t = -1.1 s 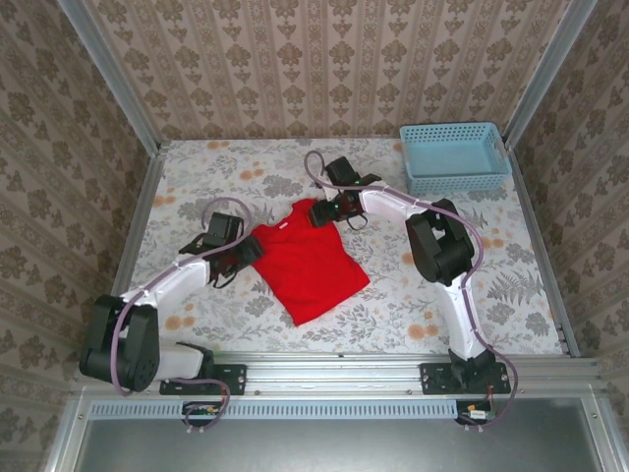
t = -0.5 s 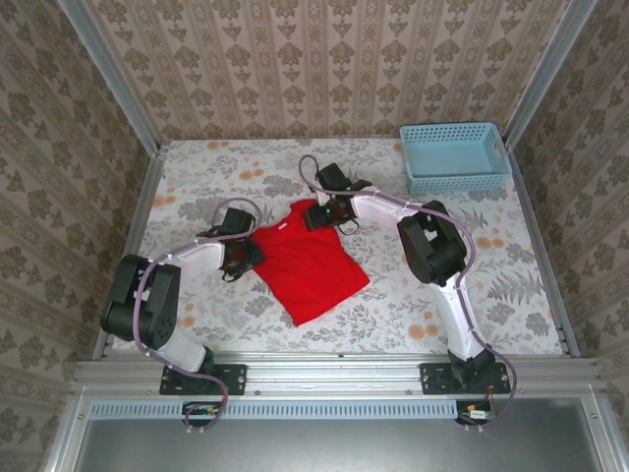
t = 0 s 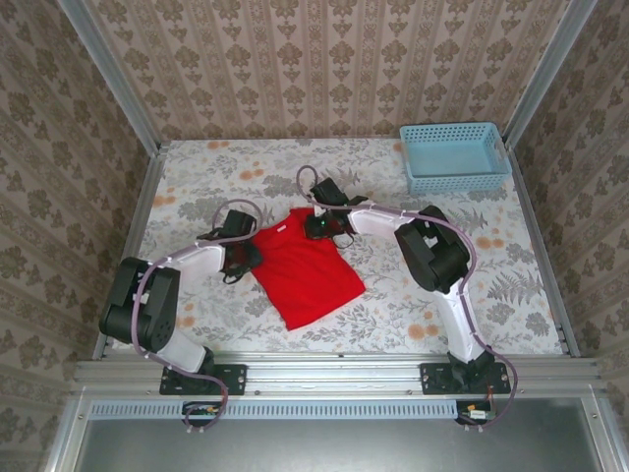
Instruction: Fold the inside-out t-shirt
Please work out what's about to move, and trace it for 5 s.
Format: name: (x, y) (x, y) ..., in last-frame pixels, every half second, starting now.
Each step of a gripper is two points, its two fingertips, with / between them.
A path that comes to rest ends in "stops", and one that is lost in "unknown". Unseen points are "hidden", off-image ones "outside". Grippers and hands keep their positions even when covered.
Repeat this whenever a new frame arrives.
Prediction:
red t-shirt: (305, 268) (303, 276) (306, 277) (309, 278) (308, 274) (302, 268) (288, 211) (296, 234) (309, 269) stops
robot's left gripper: (247, 267)/(256, 261) (250, 264)/(260, 258) (271, 255)/(281, 252) (277, 252)/(278, 252) (285, 241)/(285, 241) (282, 242)/(282, 242) (244, 197)/(244, 196) (269, 247)/(269, 247) (284, 274)/(284, 274) (271, 279)/(271, 278) (249, 296)/(261, 287)
robot's right gripper: (308, 232)/(312, 232) (311, 241)/(314, 241) (312, 245)/(313, 245) (321, 244)/(322, 244) (318, 232)/(319, 232) (319, 233)/(320, 233) (314, 179)/(315, 179) (322, 223)/(323, 223) (335, 249)/(336, 249) (339, 246)/(340, 246) (337, 248)/(353, 247)

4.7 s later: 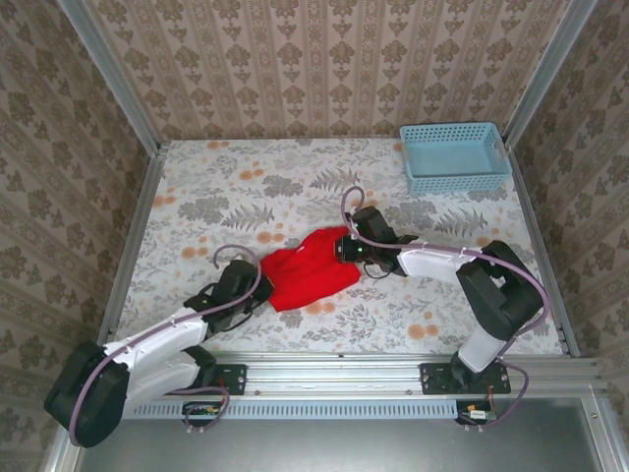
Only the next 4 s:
red t-shirt: (310, 269) (308, 266) (306, 262) (298, 218) (296, 168) stops
robot's left gripper: (268, 284)/(268, 284) (243, 291)/(258, 282) (270, 295)/(282, 291) (261, 229)/(271, 223) (260, 181)/(271, 174) (227, 176)/(254, 162) (169, 233)/(204, 222) (184, 235)/(218, 231) (184, 227)/(218, 224)
robot's right gripper: (338, 247)/(339, 247) (341, 245)/(360, 242) (338, 279)/(355, 275) (321, 226)/(337, 228) (316, 180)/(331, 185) (325, 172)/(349, 178) (395, 210)/(430, 209) (424, 221)/(459, 222) (422, 220)/(456, 221)

